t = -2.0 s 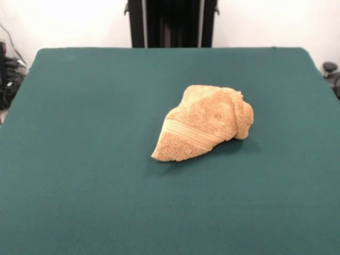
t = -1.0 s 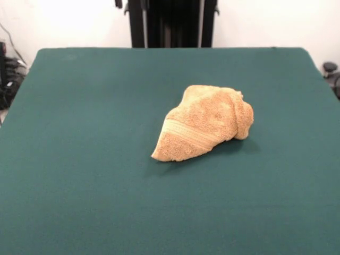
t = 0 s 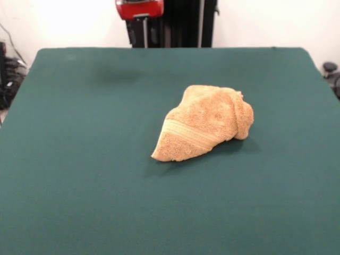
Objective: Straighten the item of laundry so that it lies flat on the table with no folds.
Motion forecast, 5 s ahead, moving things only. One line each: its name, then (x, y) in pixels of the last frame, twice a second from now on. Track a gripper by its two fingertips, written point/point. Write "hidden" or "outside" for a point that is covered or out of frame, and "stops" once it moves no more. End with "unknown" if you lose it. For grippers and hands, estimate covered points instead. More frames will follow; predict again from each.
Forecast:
red and black robot gripper: (133, 43)/(156, 43) (159, 56)/(180, 52) (183, 70)/(205, 67) (188, 79)/(210, 78) (191, 84)/(212, 83) (191, 84)/(212, 84) (190, 82)/(212, 81) (188, 75)/(210, 74) (180, 54)/(201, 54) (173, 54)/(194, 55) (165, 67)/(188, 70)

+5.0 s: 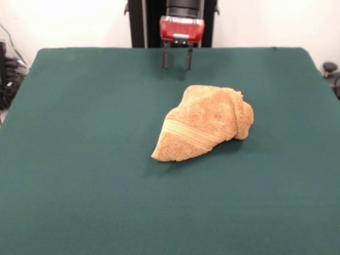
red and black robot gripper: (165, 67)/(188, 70) (161, 81)/(183, 83) (161, 83)/(183, 86) (161, 83)/(183, 86) (161, 83)/(183, 86) (161, 82)/(182, 85) (155, 79)/(178, 82) (128, 78)/(154, 81) (101, 73)/(128, 76) (96, 72)/(123, 74) (116, 80)/(142, 80)

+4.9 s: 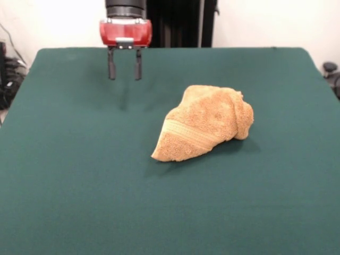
red and black robot gripper: (112, 79)/(138, 79) (132, 84)/(157, 84) (121, 69)/(146, 69) (115, 58)/(140, 58) (142, 65)/(166, 64) (157, 70)/(181, 68) (158, 68)/(181, 67) (158, 61)/(182, 60) (160, 56)/(183, 56) (163, 57)/(186, 56) (164, 63)/(186, 62)

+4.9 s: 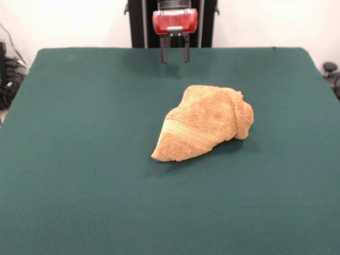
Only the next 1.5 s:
red and black robot gripper: (164, 62)/(186, 61) (164, 66)/(185, 66) (160, 66)/(182, 65) (148, 60)/(171, 60)

